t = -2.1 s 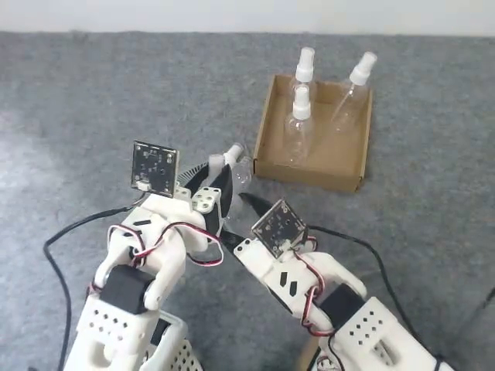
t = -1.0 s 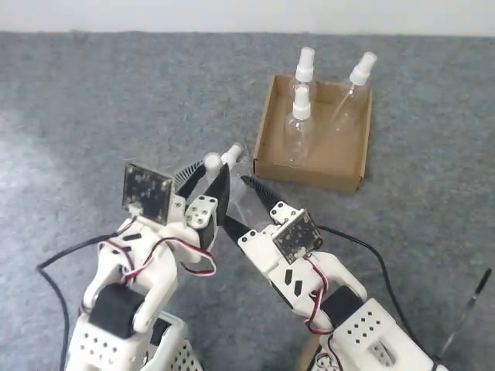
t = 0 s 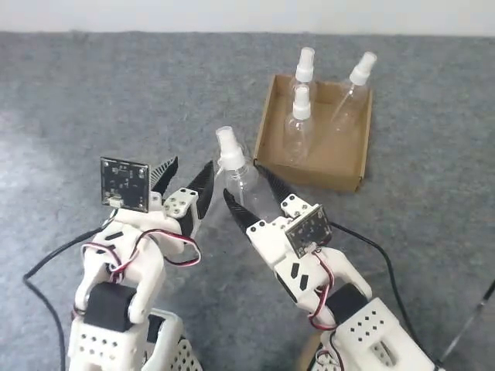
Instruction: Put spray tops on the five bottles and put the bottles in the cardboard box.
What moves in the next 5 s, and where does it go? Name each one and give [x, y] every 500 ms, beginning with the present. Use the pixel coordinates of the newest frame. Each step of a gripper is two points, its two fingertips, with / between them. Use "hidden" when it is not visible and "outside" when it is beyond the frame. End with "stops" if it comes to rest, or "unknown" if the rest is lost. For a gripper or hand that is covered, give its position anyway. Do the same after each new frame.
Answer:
clear plastic bottle: [251, 194] [286, 163] [278, 131] [244, 130] [218, 154] [288, 138] [357, 121] [364, 116] [358, 116] [352, 124] [346, 130]
white spray top: [230, 151] [277, 112] [273, 70] [227, 70] [200, 100] [285, 81] [370, 62] [381, 65] [374, 70] [367, 82] [360, 89]
left gripper: [177, 156]/[213, 160] [187, 159]/[220, 163] [200, 163]/[238, 173] [199, 169]/[244, 182] [198, 167]/[244, 181] [199, 165]/[245, 178] [199, 163]/[247, 176] [201, 162]/[248, 175] [201, 162]/[248, 176] [194, 159]/[241, 171] [193, 158]/[239, 169]
right gripper: [224, 189]/[255, 164] [258, 148]/[296, 134] [253, 111]/[294, 99] [214, 115]/[253, 97] [190, 146]/[227, 125] [262, 119]/[305, 106] [334, 91]/[382, 87] [346, 86]/[390, 86] [343, 90]/[383, 91] [338, 103]/[377, 103] [333, 109]/[369, 109]

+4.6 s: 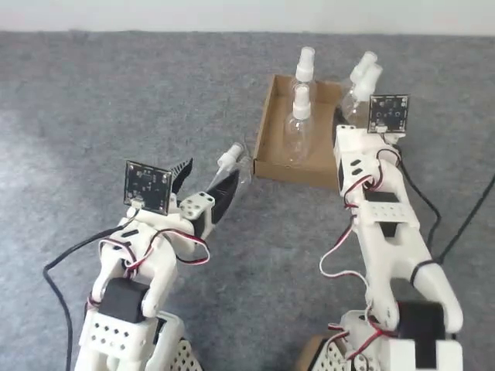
clear plastic bottle: [350, 126] [345, 131] [346, 134] [349, 137] stops
white spray top: [366, 84] [358, 91] [361, 97] [368, 103] [367, 100] [367, 101] hidden hidden [367, 101] stops
left gripper: [193, 158]/[239, 169] [193, 158]/[239, 169] [193, 158]/[239, 169] [193, 158]/[239, 169] [193, 158]/[239, 169] [193, 158]/[239, 169] [193, 158]/[239, 169] [184, 157]/[231, 165] [137, 158]/[181, 159] [98, 169]/[131, 166] [96, 172]/[128, 170]
right gripper: [337, 106]/[375, 106] [332, 110]/[368, 110] [334, 111]/[369, 111] [337, 111]/[372, 111] [338, 110]/[379, 112] [339, 109]/[391, 113] [348, 85]/[404, 89] [339, 74]/[396, 74] [257, 143]/[307, 128] [205, 203]/[245, 185] [199, 202]/[242, 190]

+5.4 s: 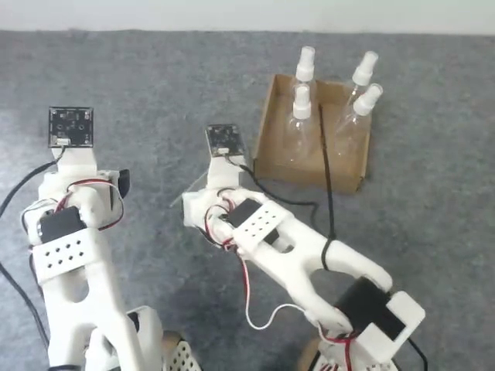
clear plastic bottle: hidden hidden hidden hidden hidden [206, 175] [251, 163] [332, 167] [408, 189] hidden hidden
white spray top: [217, 165] [216, 162] [214, 159] [214, 157] [209, 150] [200, 138] [200, 138] [200, 138] [200, 138] [199, 139] [197, 141]
left gripper: [96, 172]/[128, 170] [98, 171]/[130, 170] [92, 169]/[123, 166] [68, 165]/[99, 159] [59, 164]/[90, 156] [59, 164]/[90, 156] [89, 165]/[120, 163] [127, 162]/[159, 167] [167, 142]/[196, 150] [184, 133]/[207, 144] [188, 143]/[205, 152]
right gripper: [193, 197]/[240, 193] [191, 196]/[239, 193] [186, 191]/[236, 189] [181, 186]/[233, 185] [180, 187]/[229, 187] [183, 191]/[223, 191] [232, 189]/[275, 180] [320, 199]/[363, 188] [404, 217]/[441, 212] [415, 240]/[450, 234] [419, 245]/[454, 240]

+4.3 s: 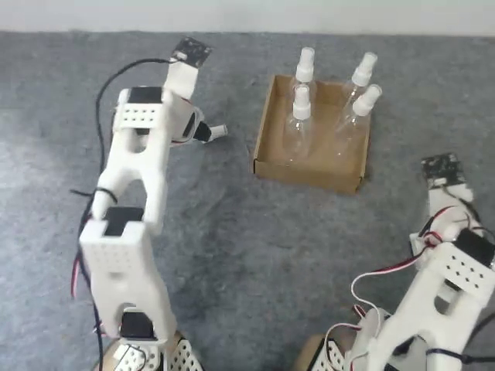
white spray top: [200, 138] [198, 140] [196, 143] [198, 160] [213, 231] [217, 235] [217, 236] [213, 236] [210, 239] stops
left gripper: [183, 129]/[207, 141] [186, 139]/[206, 149] [190, 148]/[205, 157] [197, 167]/[208, 173] [221, 220]/[231, 225] [222, 220]/[232, 226] [220, 220]/[230, 226] [218, 227]/[229, 232] stops
right gripper: [414, 238]/[449, 232] [417, 243]/[452, 237] [421, 248]/[456, 243] [422, 251]/[458, 247] [414, 249]/[449, 243] [411, 251]/[447, 245] [418, 237]/[454, 230] [413, 246]/[447, 241] [412, 247]/[445, 243] [417, 239]/[452, 235] [416, 235]/[453, 231]

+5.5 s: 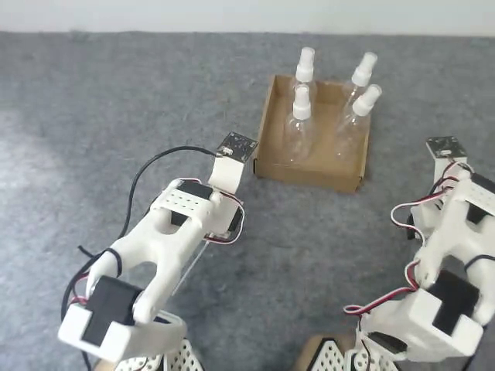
clear plastic bottle: hidden hidden hidden hidden hidden [218, 211] [216, 217] [214, 220] [220, 217] [229, 214] [239, 211]
white spray top: [210, 239] [210, 239] [190, 221] [146, 150] [134, 123] [136, 116] [157, 126] [181, 143] [196, 160] [207, 166] [219, 168]
left gripper: [220, 225]/[231, 230] [220, 225]/[231, 230] [198, 205]/[211, 209] [139, 137]/[161, 138] [120, 111]/[143, 107] [118, 102]/[141, 95] [142, 112]/[163, 105] [169, 130]/[188, 126] [187, 151]/[205, 149] [199, 157]/[216, 157] [211, 161]/[229, 163]
right gripper: [409, 236]/[444, 232] [390, 209]/[426, 200] [335, 209]/[369, 191] [284, 208]/[314, 185] [237, 212]/[263, 184] [199, 218]/[221, 186] [196, 225]/[218, 193] [194, 230]/[216, 198] [199, 225]/[220, 192] [208, 223]/[229, 189] [217, 219]/[239, 186]

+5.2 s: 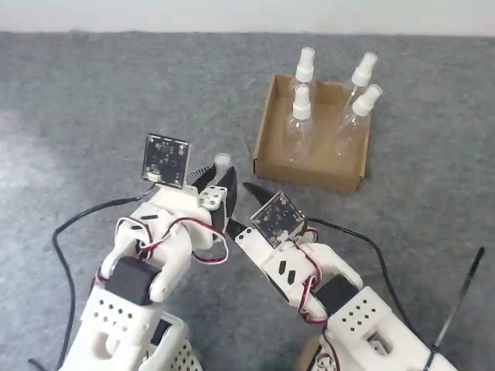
clear plastic bottle: [243, 209] [247, 207] [253, 202] [260, 194] [274, 184] [288, 162] [273, 143] [271, 140] [276, 147] [301, 148] [362, 133]
white spray top: [224, 170] [226, 168] [233, 160] [243, 150] [261, 139] [281, 111] [268, 85] [267, 80] [273, 90] [302, 93] [374, 80]
left gripper: [216, 163]/[234, 165] [218, 161]/[236, 164] [215, 159]/[246, 165] [207, 157]/[258, 170] [205, 161]/[255, 173] [205, 165]/[245, 175] [206, 166]/[223, 171] [207, 164]/[223, 169] [210, 160]/[238, 170] [212, 157]/[250, 170] [211, 158]/[249, 171]
right gripper: [221, 216]/[243, 183] [224, 215]/[246, 181] [228, 206]/[253, 173] [233, 193]/[262, 161] [247, 177]/[279, 151] [262, 145]/[299, 129] [250, 121]/[289, 107] [248, 117]/[288, 103] [255, 126]/[294, 111] [281, 127]/[321, 114] [343, 107]/[387, 104]

